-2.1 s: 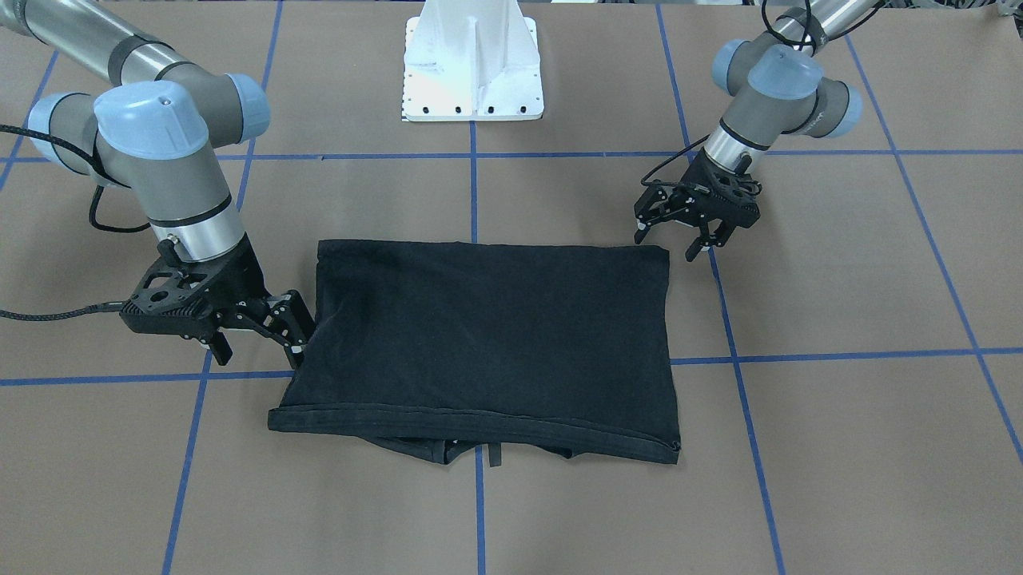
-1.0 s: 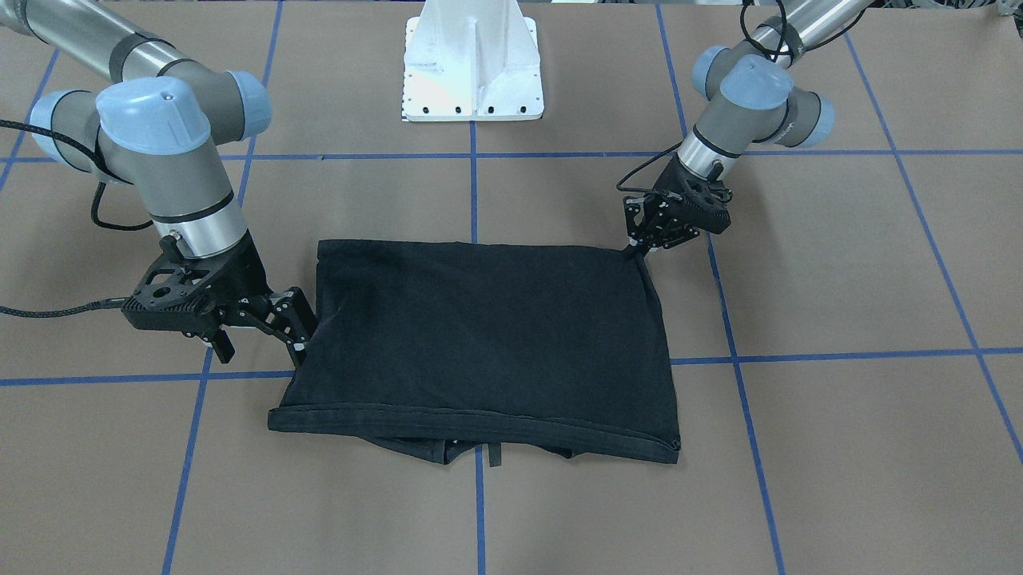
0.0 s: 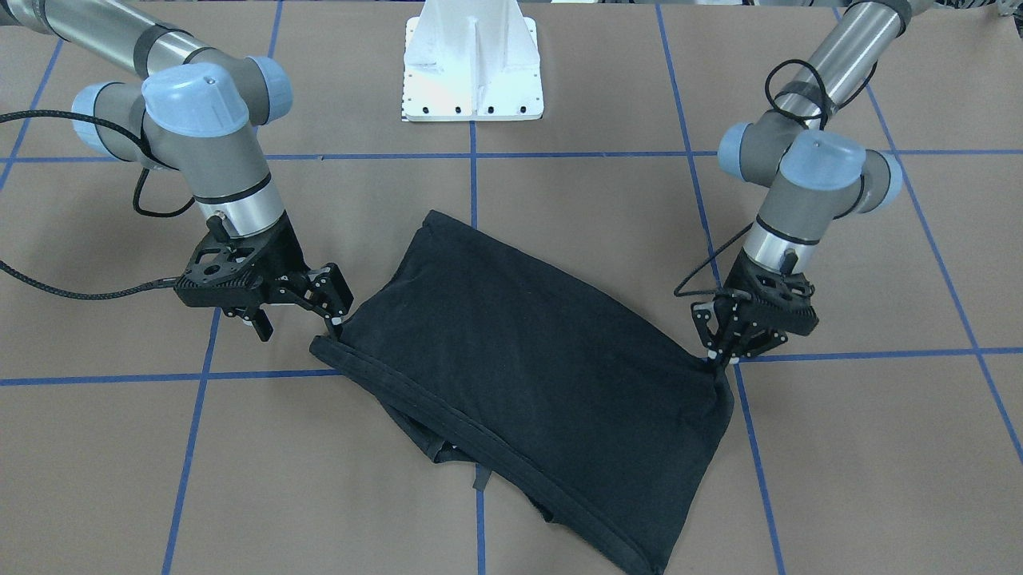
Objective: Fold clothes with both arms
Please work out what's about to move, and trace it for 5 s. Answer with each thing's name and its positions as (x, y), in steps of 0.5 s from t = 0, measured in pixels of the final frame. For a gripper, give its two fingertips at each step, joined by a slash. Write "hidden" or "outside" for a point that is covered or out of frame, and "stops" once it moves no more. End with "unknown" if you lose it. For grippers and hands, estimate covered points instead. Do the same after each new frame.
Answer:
black folded shirt: (537, 388) (553, 402) (570, 417) (586, 431) (587, 431) (587, 431) (587, 431) (587, 431) (585, 426) (582, 416) (576, 406)
robot's left gripper: (713, 368)/(709, 367) (747, 494)/(743, 493) (812, 521)/(784, 513) (861, 449)/(791, 422) (861, 431)/(792, 405) stops
robot's right gripper: (336, 338)/(271, 338) (343, 333)/(279, 334) (365, 326)/(302, 327) (426, 361)/(364, 357) (471, 419)/(413, 410) (465, 436)/(415, 426) (463, 441)/(418, 431) (464, 437)/(430, 430) (461, 434)/(442, 431) (469, 415)/(467, 415) (457, 331)/(456, 331)

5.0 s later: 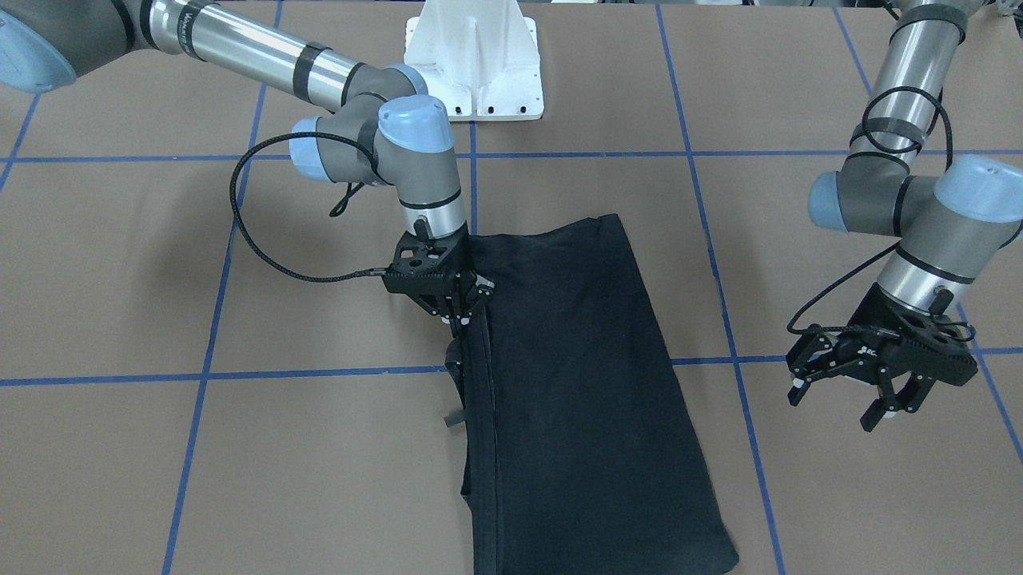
black folded shirt: (579, 407) (552, 393) (524, 379) (511, 372) stops
robot's right gripper: (461, 337)/(459, 337) (416, 285)/(414, 285) (427, 276)/(403, 277) (471, 281)/(413, 276) (454, 274)/(399, 264) (451, 259)/(399, 248) (442, 262)/(391, 252) (425, 268)/(373, 258) (375, 246)/(320, 236) (379, 244)/(322, 235) (450, 268)/(394, 267)

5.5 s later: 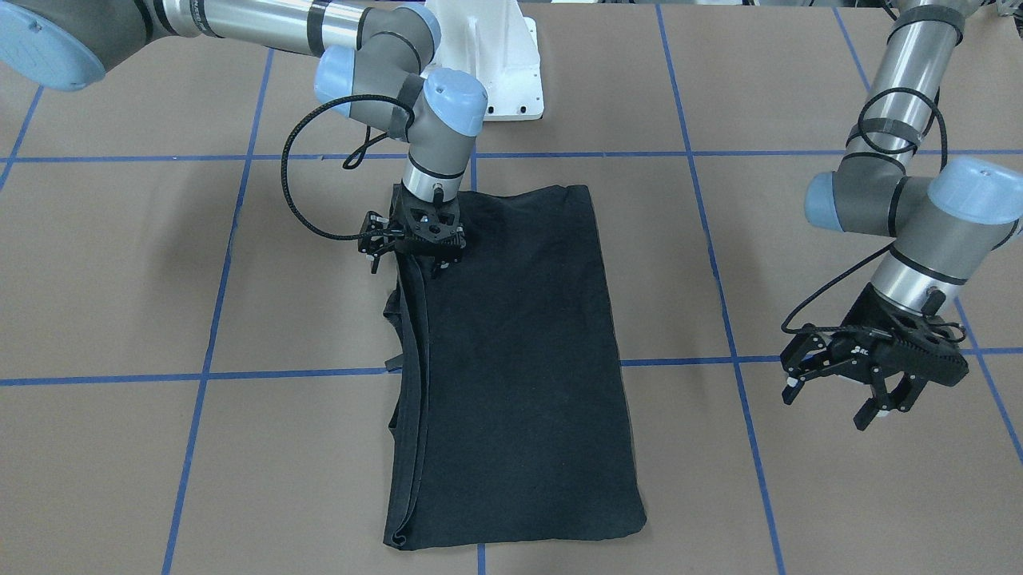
robot's left gripper: (853, 426)/(786, 402) (853, 427)/(787, 402) (853, 427)/(786, 402) (852, 427)/(785, 402) (851, 427)/(784, 402) (807, 400)/(743, 381) (654, 269)/(599, 251) (609, 220)/(560, 208) (602, 205)/(556, 199) (587, 208)/(551, 204) (574, 203)/(545, 200)
robot's right gripper: (432, 276)/(377, 271) (430, 271)/(376, 266) (416, 275)/(363, 271) (371, 305)/(314, 302) (336, 319)/(275, 315) (358, 302)/(292, 299) (365, 279)/(304, 283) (362, 275)/(301, 280) stops

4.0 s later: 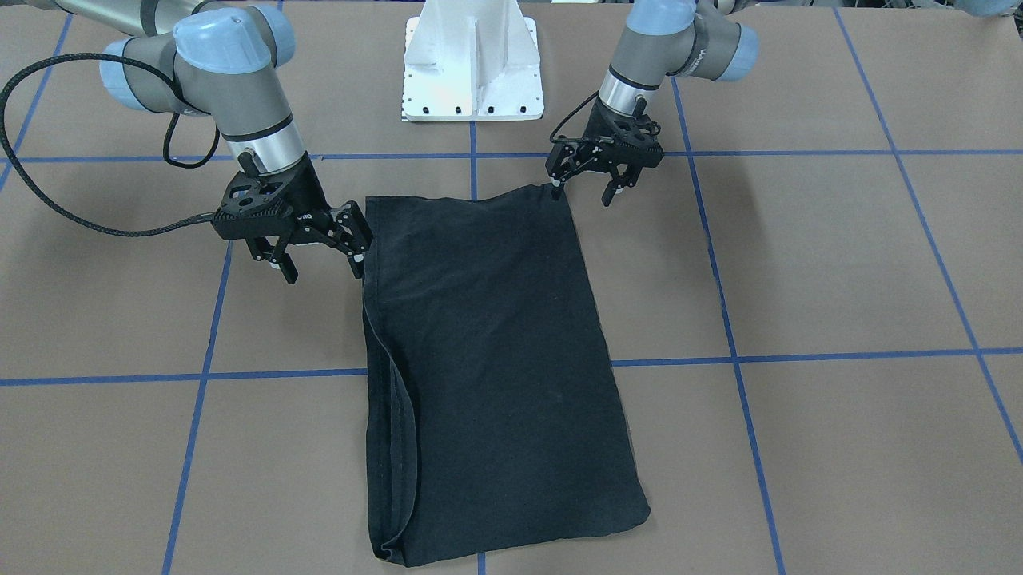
robot's left gripper: (602, 205)/(556, 199) (588, 208)/(551, 204) (574, 204)/(545, 200) (564, 201)/(545, 198) (560, 201)/(552, 200) (556, 199)/(556, 199) stops
robot's right gripper: (358, 276)/(298, 281) (357, 276)/(297, 281) (357, 277)/(296, 281) (357, 276)/(296, 281) (357, 276)/(297, 281) (358, 276)/(298, 281) (387, 265)/(333, 261) (420, 239)/(375, 229) (423, 242)/(383, 231) (432, 249)/(398, 239) (429, 251)/(403, 244)

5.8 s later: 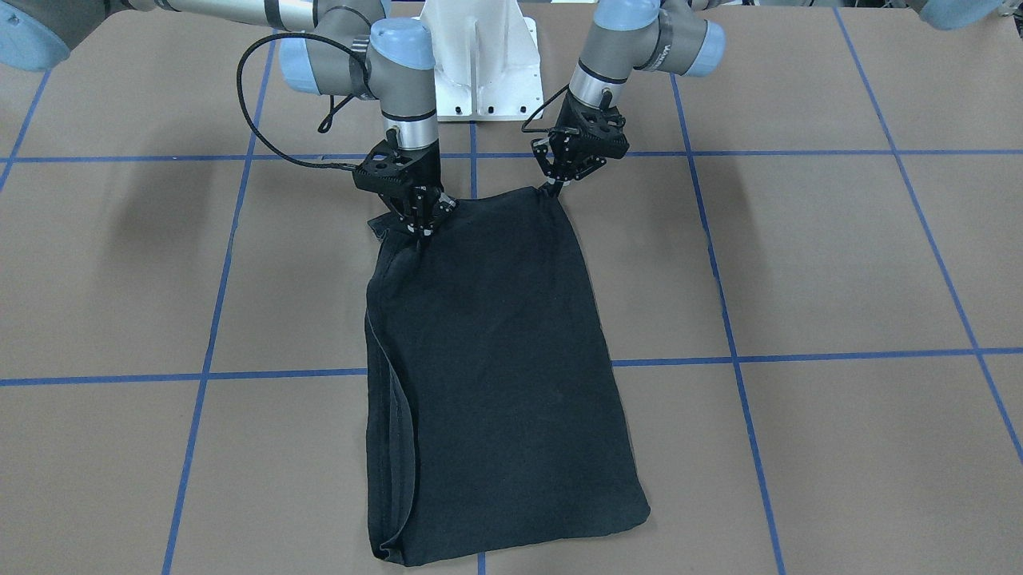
black folded shirt: (496, 379) (492, 346) (489, 313) (488, 300) (488, 307) (488, 313) (488, 336) (488, 360) stops
robot's left gripper: (552, 196)/(551, 196) (547, 189)/(547, 189) (543, 135)/(543, 135) (545, 111)/(544, 111) (561, 142)/(561, 142) (575, 210)/(574, 210) (602, 309)/(602, 309) (614, 385)/(614, 385) (622, 401)/(616, 401) (649, 392)/(595, 385) (691, 371)/(626, 356)
robot's right gripper: (424, 246)/(422, 245) (426, 244)/(424, 244) (426, 202)/(424, 202) (426, 139)/(425, 139) (413, 167)/(411, 167) (427, 206)/(425, 206) (430, 277)/(428, 276) (444, 355)/(442, 354) (438, 381)/(434, 380) (459, 398)/(409, 384) (494, 364)/(433, 351)

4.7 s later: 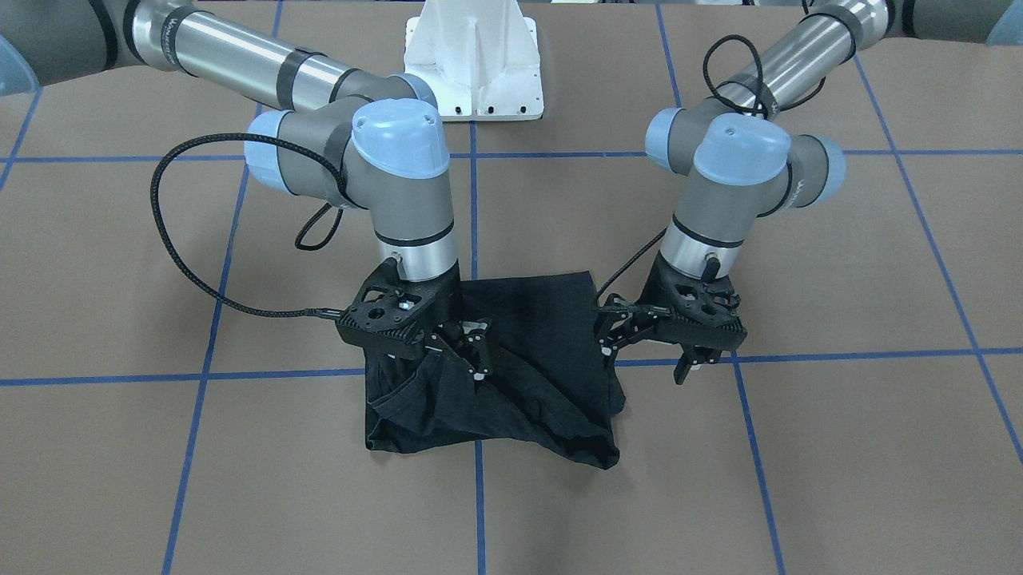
black folded shirt: (492, 366) (492, 366) (492, 366) (489, 373) (485, 381) (481, 399) stops
robot's left gripper: (672, 381)/(607, 369) (695, 371)/(630, 355) (697, 371)/(632, 355) (698, 370)/(632, 354) (696, 367)/(630, 350) (698, 363)/(631, 345) (792, 348)/(718, 327) outside/(937, 286) outside outside outside
robot's right gripper: (470, 390)/(410, 374) (494, 359)/(437, 347) (473, 369)/(437, 364) (424, 412)/(423, 412) (401, 491)/(390, 489) (426, 500)/(365, 496) (343, 432)/(263, 431) (115, 335)/(24, 349) outside outside outside

